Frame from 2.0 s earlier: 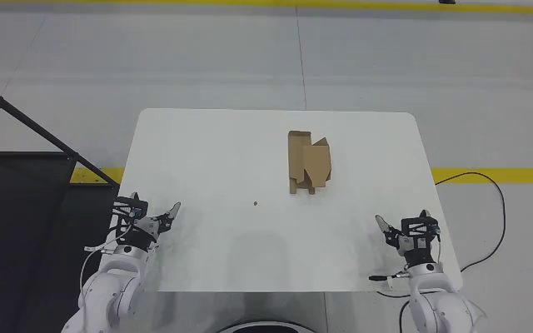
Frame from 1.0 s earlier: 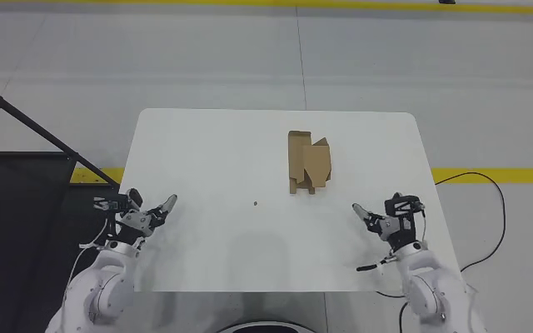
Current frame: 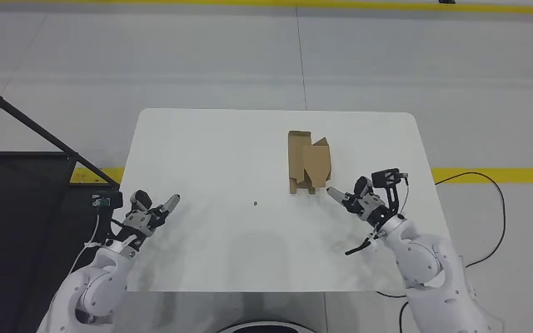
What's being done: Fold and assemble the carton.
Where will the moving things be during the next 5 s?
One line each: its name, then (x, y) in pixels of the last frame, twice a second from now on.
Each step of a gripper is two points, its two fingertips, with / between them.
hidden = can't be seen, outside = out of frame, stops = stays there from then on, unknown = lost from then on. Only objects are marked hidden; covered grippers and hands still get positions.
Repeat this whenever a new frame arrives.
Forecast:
brown cardboard carton: (309, 162) (309, 162) (309, 162) (308, 162) (307, 157) (306, 148) (306, 150) (306, 151) (292, 164) (284, 171) (270, 185)
robot's left gripper: (141, 194)/(180, 198) (138, 192)/(175, 194) (139, 193)/(176, 195) (139, 193)/(176, 195) (139, 193)/(176, 195) (140, 192)/(176, 194) (154, 184)/(181, 194) (154, 183)/(184, 194) (182, 177)/(197, 195) (193, 175)/(197, 196) (227, 183)/(223, 207)
robot's right gripper: (327, 191)/(359, 181) (315, 173)/(347, 165) (308, 165)/(337, 159) (304, 166)/(332, 162) (314, 163)/(316, 163) (318, 156)/(319, 156) (323, 159)/(324, 159) (323, 163)/(323, 163) (312, 175)/(312, 175) (307, 179)/(307, 179) (295, 191)/(295, 191)

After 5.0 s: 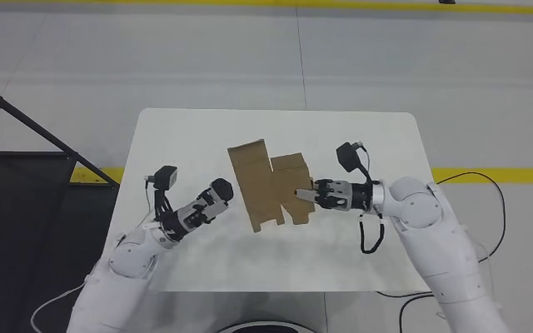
brown cardboard carton: (270, 185) (265, 190) (260, 193) (257, 190) (252, 185) (253, 181) (262, 183) (264, 183) (266, 184) (270, 187) (273, 189)
robot's left gripper: (227, 183)/(223, 207) (239, 189)/(237, 219) (250, 192)/(249, 215) (254, 200)/(254, 201) (246, 190)/(246, 190) (249, 189)/(249, 189) (261, 191)/(261, 191) (260, 190)/(260, 191) (264, 193)/(264, 193) (267, 194)/(267, 195) (269, 196)/(269, 196)
robot's right gripper: (295, 191)/(295, 191) (290, 195)/(290, 195) (286, 197)/(286, 197) (285, 199)/(285, 198) (300, 197)/(300, 169) (305, 198)/(306, 168) (308, 202)/(311, 175) (308, 203)/(311, 175) (305, 205)/(308, 176) (301, 209)/(306, 182) (295, 199)/(298, 185)

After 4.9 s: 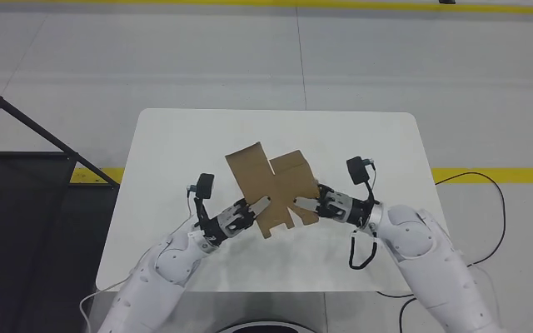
brown cardboard carton: (272, 189) (274, 188) (278, 186) (279, 187) (277, 192) (278, 196) (278, 199) (281, 205) stops
robot's left gripper: (269, 196)/(269, 196) (270, 195)/(271, 195) (247, 177)/(252, 200) (238, 175)/(243, 202) (238, 167)/(239, 191) (239, 165)/(237, 189) (238, 162)/(234, 187) (245, 167)/(240, 190) (250, 171)/(246, 189) (253, 175)/(251, 186) (252, 180)/(252, 181)
robot's right gripper: (296, 203)/(300, 184) (297, 192)/(297, 192) (298, 191)/(298, 191) (301, 190)/(301, 190) (300, 200)/(301, 199) (303, 201)/(303, 200) (301, 204)/(301, 203) (302, 210)/(302, 209) stops

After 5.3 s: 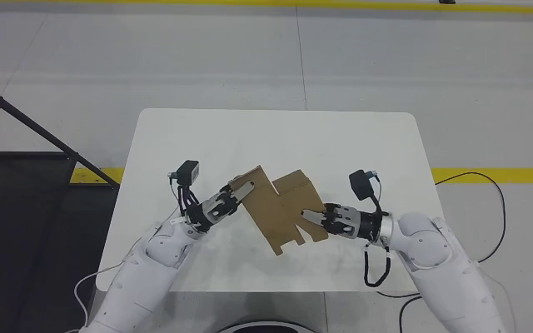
brown cardboard carton: (280, 208) (277, 208) (275, 208) (275, 207) (276, 206) (273, 207) (271, 209) stops
robot's right gripper: (301, 212)/(301, 211) (307, 225)/(311, 196) (316, 229)/(320, 192) (306, 237)/(314, 195) (297, 249)/(303, 201) (288, 266)/(291, 210) (292, 256)/(298, 201) (293, 251)/(301, 198) stops

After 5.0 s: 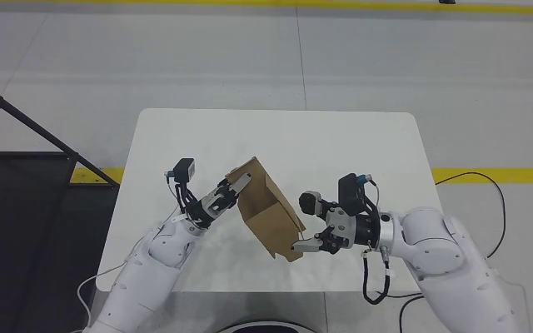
brown cardboard carton: (267, 211) (267, 211) (267, 211) (267, 205) (265, 198) (264, 192) (266, 189) (267, 190) (268, 191) (271, 190) (274, 190)
robot's left gripper: (249, 172)/(249, 173) (249, 172)/(249, 173) (249, 172)/(249, 173) (246, 168)/(246, 168) (238, 159)/(238, 159) (237, 156)/(236, 156) (240, 156)/(240, 156) stops
robot's right gripper: (294, 251)/(301, 198) (294, 251)/(301, 198) (294, 251)/(301, 198) (302, 236)/(320, 192) (330, 231)/(348, 196) (324, 234)/(343, 200) (309, 232)/(326, 206) (296, 218)/(309, 199) (296, 209)/(303, 198) (293, 207)/(298, 198) (296, 201)/(296, 200)

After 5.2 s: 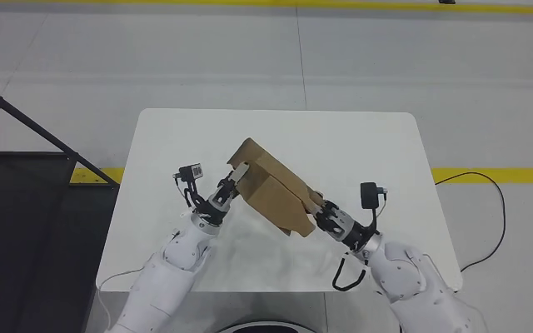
brown cardboard carton: (275, 190) (291, 196) (304, 203) (302, 210) (297, 218) (297, 222) (295, 225) (291, 230) (287, 232) (281, 231) (277, 231)
robot's left gripper: (249, 160)/(243, 163) (239, 171)/(229, 184) (233, 185)/(217, 204) (232, 188)/(213, 209) (240, 185)/(212, 211) (255, 203)/(235, 240) (257, 212)/(236, 253) (262, 222)/(239, 263) (262, 226)/(239, 265) (265, 225)/(242, 263) (267, 228)/(244, 265)
robot's right gripper: (302, 197)/(302, 197) (322, 194)/(323, 194) (330, 206)/(330, 206) (331, 208)/(331, 208) (323, 216)/(323, 216) (322, 220)/(322, 219) (320, 221)/(319, 220) (318, 221)/(318, 221) (316, 222)/(316, 222) (307, 226)/(307, 225) (302, 223)/(302, 223)

